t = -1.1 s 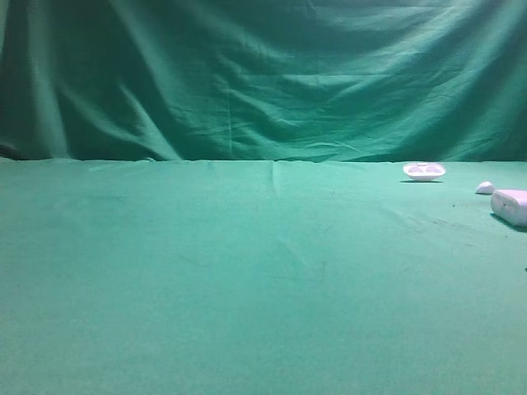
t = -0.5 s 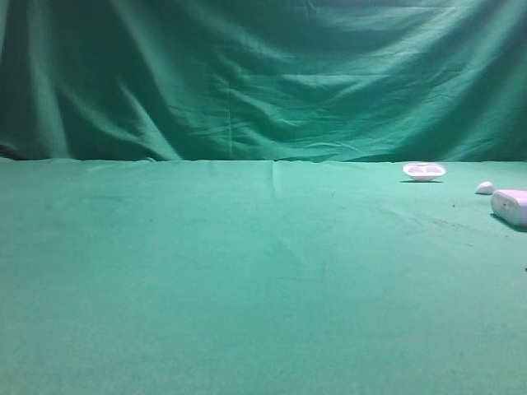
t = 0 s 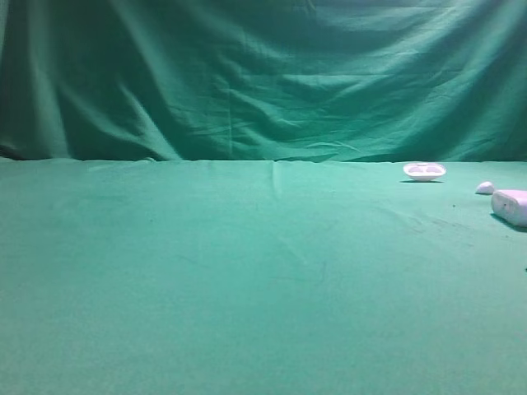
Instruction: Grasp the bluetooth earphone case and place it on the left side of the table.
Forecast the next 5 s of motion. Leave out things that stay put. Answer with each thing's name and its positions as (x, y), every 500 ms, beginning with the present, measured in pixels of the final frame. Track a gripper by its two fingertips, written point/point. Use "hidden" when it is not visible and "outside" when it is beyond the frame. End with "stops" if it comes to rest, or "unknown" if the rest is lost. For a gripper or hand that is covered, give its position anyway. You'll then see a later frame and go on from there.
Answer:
white earphone case: (516, 207) (516, 207) (516, 207) (516, 207) (516, 207) (516, 207) (514, 207) (439, 150) (248, 106) (92, 174) (55, 202)
black robot gripper: outside outside outside outside outside (484, 212)/(525, 212) (489, 217)/(525, 217) (418, 160)/(458, 162) (223, 114)/(274, 119) (53, 177)/(134, 179) (1, 193)/(114, 194)

